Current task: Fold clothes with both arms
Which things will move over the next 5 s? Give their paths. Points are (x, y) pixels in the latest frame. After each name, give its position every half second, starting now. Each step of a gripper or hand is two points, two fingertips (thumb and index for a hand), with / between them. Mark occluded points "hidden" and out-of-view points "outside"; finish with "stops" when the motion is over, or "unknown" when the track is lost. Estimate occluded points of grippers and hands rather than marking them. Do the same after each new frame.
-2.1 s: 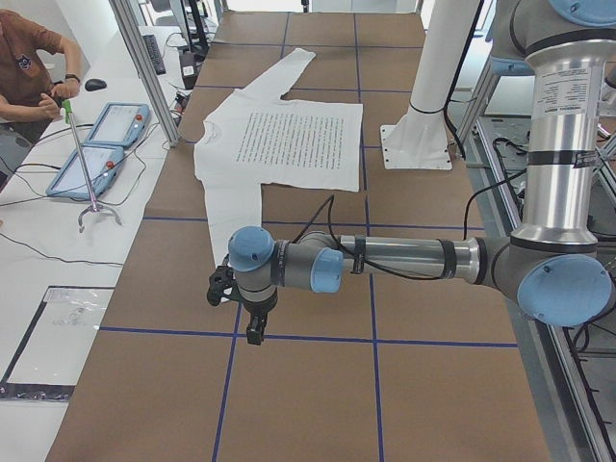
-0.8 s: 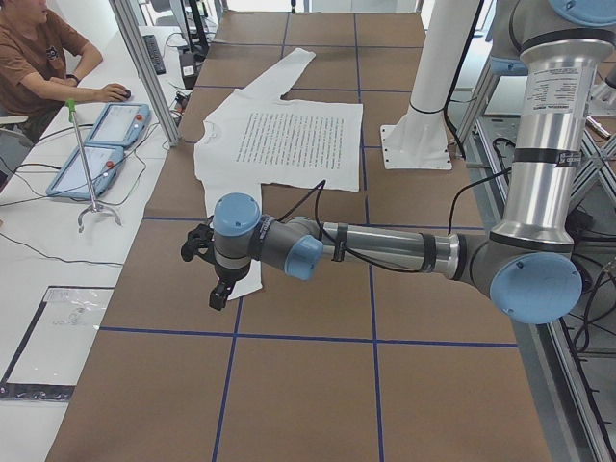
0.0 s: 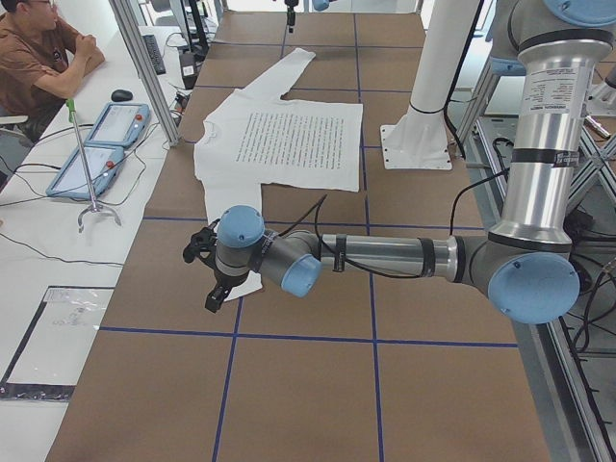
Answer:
human hand on the left: (85, 37)/(93, 39) (87, 41)/(95, 43) (89, 45)/(97, 47) (88, 44)/(97, 46) (88, 44)/(97, 46) (88, 42)/(97, 45) (85, 43)/(94, 45) (77, 47)/(86, 47) (70, 50)/(79, 49) stops
human hand on the right: (81, 38)/(77, 40) (81, 46)/(76, 50) (81, 54)/(74, 59) (80, 54)/(74, 59) (80, 53)/(73, 59) (79, 53)/(73, 59) (76, 55)/(69, 61) (67, 60)/(61, 66) (61, 64)/(54, 70) stops
robot's right gripper: (293, 40)/(291, 32) (298, 47)/(296, 39) (301, 52)/(299, 44) (302, 53)/(300, 45) (301, 53)/(300, 48) (299, 51)/(298, 49) (299, 50)/(298, 50) (297, 49)/(297, 49) (287, 47)/(287, 47) (269, 61)/(269, 61) (256, 77)/(256, 77)

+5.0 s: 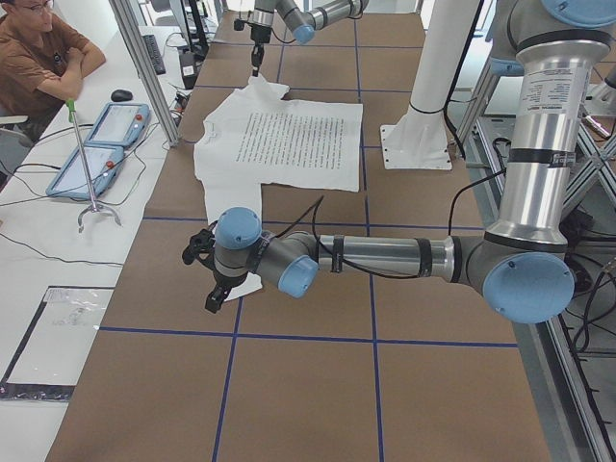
robot's left gripper: (217, 306)/(237, 279) (217, 307)/(237, 279) (217, 306)/(237, 279) (217, 304)/(236, 277) (215, 303)/(235, 275) (215, 300)/(233, 273) (228, 287)/(241, 260) (234, 292)/(245, 266) (231, 294)/(240, 269) (231, 299)/(239, 274) (233, 302)/(240, 277)
robot's right gripper: (255, 77)/(255, 77) (250, 94)/(251, 94) (260, 116)/(260, 116) (250, 133)/(250, 133) (240, 147)/(240, 144) (241, 151)/(243, 141) (245, 137)/(248, 126) (253, 102)/(255, 90) (266, 65)/(265, 53) (270, 57)/(270, 46) (271, 56)/(270, 46)

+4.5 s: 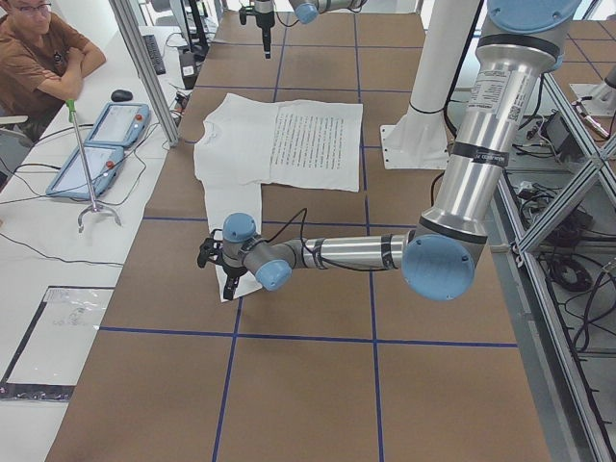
robot's left gripper: (231, 298)/(239, 274) (233, 302)/(240, 277) (234, 305)/(240, 280) (233, 305)/(240, 280) (233, 305)/(240, 280) (234, 305)/(240, 282) (235, 300)/(238, 288) (235, 299)/(238, 289) (236, 297)/(238, 288) (238, 289)/(238, 288) (237, 278)/(237, 278)

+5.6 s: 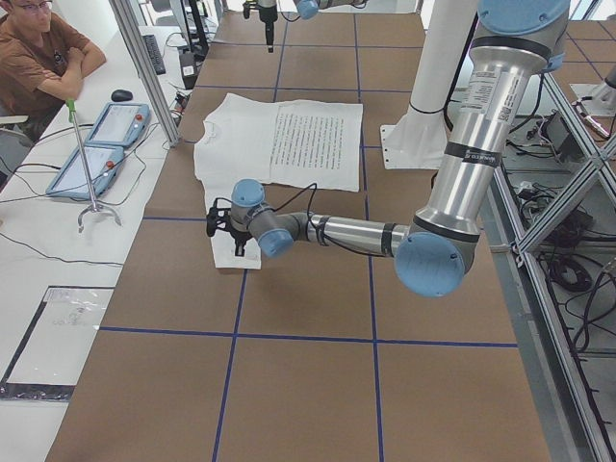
white long-sleeved printed shirt: (269, 159) (270, 154) (272, 149) (275, 147) (277, 144) stops
robot's left gripper: (241, 243)/(241, 243) (251, 189)/(251, 189) (252, 128)/(252, 128) (255, 82)/(255, 82) (278, 74)/(278, 73) (274, 84)/(273, 84) (282, 91)/(282, 91) (293, 101)/(289, 89) (291, 111)/(286, 91) (295, 130)/(292, 109) (304, 142)/(305, 121)
robot's right gripper: (273, 52)/(274, 42) (282, 47)/(283, 38) (284, 44)/(285, 35) (283, 42)/(285, 33) (283, 42)/(285, 33) (283, 42)/(285, 33) (282, 43)/(284, 34) (282, 43)/(284, 34) (283, 43)/(285, 35) (297, 56)/(300, 48) (321, 74)/(323, 66)

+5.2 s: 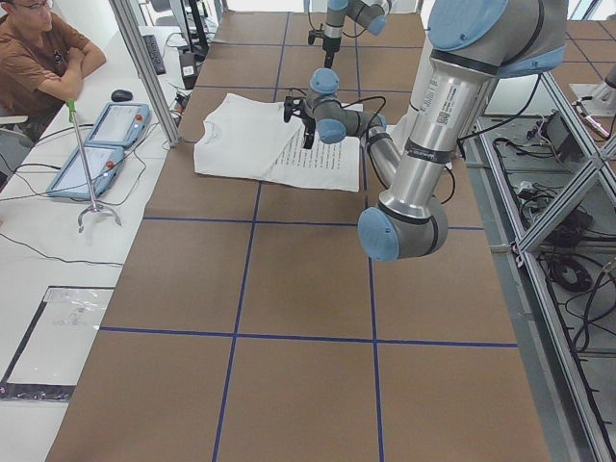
human hand on the left: (70, 50)/(79, 49) (67, 49)/(76, 47) (68, 54)/(77, 52) (72, 63)/(81, 61) (75, 70)/(84, 69) stops
human hand on the right: (61, 64)/(54, 71) (60, 64)/(53, 71) (53, 55)/(44, 60) (41, 41)/(30, 44) (30, 28)/(17, 29) (34, 26)/(21, 26) (38, 25)/(25, 22) stops
robot's left gripper: (306, 153)/(308, 132) (310, 177)/(316, 157) stops
robot's right gripper: (331, 84)/(333, 75) (352, 99)/(353, 90) (358, 103)/(359, 93) (359, 107)/(360, 96) (358, 108)/(359, 97) stops

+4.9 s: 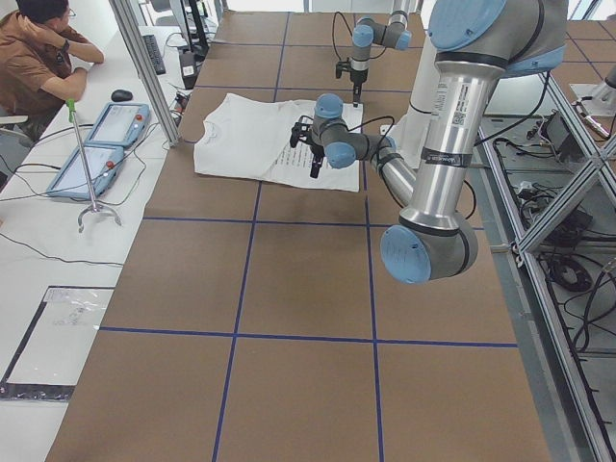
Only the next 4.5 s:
robot's left gripper: (314, 177)/(320, 157) (314, 176)/(320, 157) (314, 175)/(320, 156) (314, 175)/(319, 155) (314, 175)/(319, 155) (314, 175)/(320, 155) (314, 175)/(319, 155) (314, 175)/(320, 155) (328, 172)/(331, 152) (331, 170)/(334, 149)

